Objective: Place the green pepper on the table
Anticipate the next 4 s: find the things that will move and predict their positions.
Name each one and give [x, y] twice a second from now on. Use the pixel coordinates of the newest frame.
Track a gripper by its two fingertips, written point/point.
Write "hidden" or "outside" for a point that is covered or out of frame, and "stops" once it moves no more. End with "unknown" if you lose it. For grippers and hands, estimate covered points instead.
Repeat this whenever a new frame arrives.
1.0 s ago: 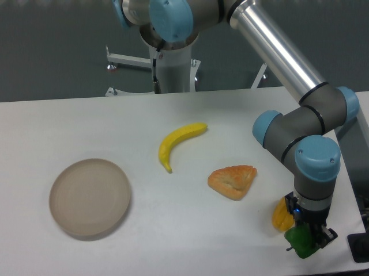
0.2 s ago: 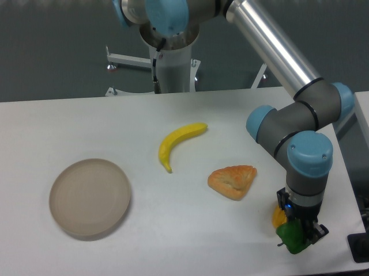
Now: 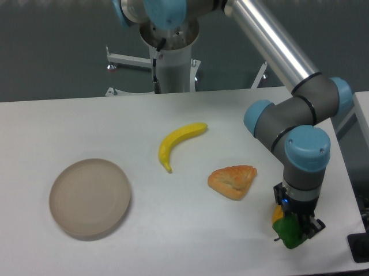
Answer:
green pepper: [291, 231] [251, 220] [206, 221] [185, 227] [179, 231] [179, 231] [182, 230] stops
gripper: [300, 233]/[291, 223] [266, 216]/[257, 207] [210, 220]/[199, 214] [191, 226]/[181, 219] [188, 229]/[178, 223] [187, 231]/[177, 224] [198, 234]/[172, 217] [227, 229]/[199, 210] [272, 219]/[244, 198]

